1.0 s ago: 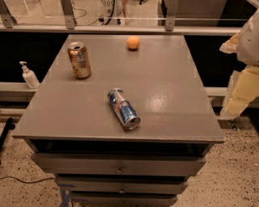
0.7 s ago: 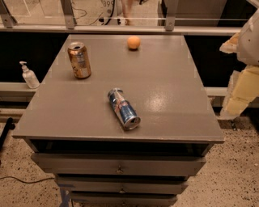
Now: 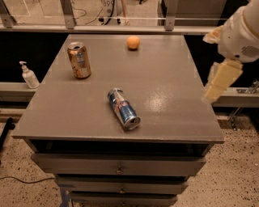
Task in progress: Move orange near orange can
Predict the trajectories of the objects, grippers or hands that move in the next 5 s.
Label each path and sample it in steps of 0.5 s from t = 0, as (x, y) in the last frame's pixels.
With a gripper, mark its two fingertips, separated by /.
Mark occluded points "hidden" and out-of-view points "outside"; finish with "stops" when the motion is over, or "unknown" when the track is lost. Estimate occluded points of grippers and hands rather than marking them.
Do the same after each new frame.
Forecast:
robot gripper with yellow fingers: (205, 100)/(204, 39) (178, 77)/(186, 27) (157, 58)/(172, 22) (150, 55)/(169, 24) (144, 52)/(165, 25) (136, 48)/(159, 21) (128, 44)/(153, 21) (125, 45)/(147, 24) (123, 47)/(143, 27) (124, 46)/(140, 30) (127, 41)/(133, 33)

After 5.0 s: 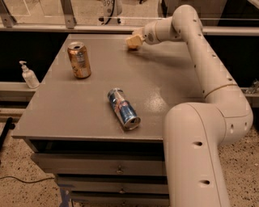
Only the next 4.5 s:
orange fruit: (133, 42) (124, 45) (113, 50) (103, 59) (99, 65) stops
robot gripper with yellow fingers: (127, 41)/(133, 33) (118, 44)/(124, 35) (106, 49)/(110, 39) (97, 58)/(99, 48) (93, 66)/(94, 55) (93, 67)/(94, 55) (94, 70)/(96, 51) (99, 73)/(104, 44) (111, 72)/(119, 37) (129, 62)/(142, 26)

